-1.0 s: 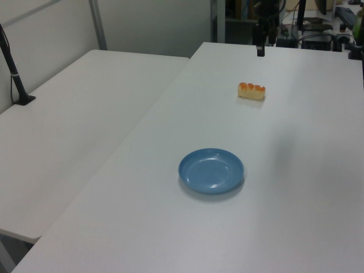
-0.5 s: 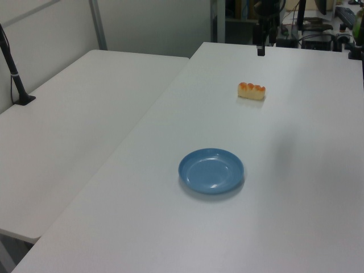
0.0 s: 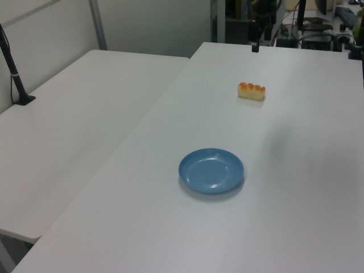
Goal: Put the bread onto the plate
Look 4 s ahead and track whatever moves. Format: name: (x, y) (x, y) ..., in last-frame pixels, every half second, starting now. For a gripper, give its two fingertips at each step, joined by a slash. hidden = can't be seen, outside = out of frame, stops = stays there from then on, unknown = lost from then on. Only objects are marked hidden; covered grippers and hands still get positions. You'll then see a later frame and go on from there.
bread loaf: (251, 91) (251, 91) (251, 91) (249, 90) (228, 104) (216, 142) (212, 173) stops
gripper: (267, 41)/(256, 52) (268, 58)/(257, 68) (256, 84)/(245, 95) (251, 87)/(245, 94) (228, 97)/(222, 103) (215, 132)/(206, 141) (218, 158)/(205, 172) (234, 101)/(220, 115) (270, 42)/(261, 53)

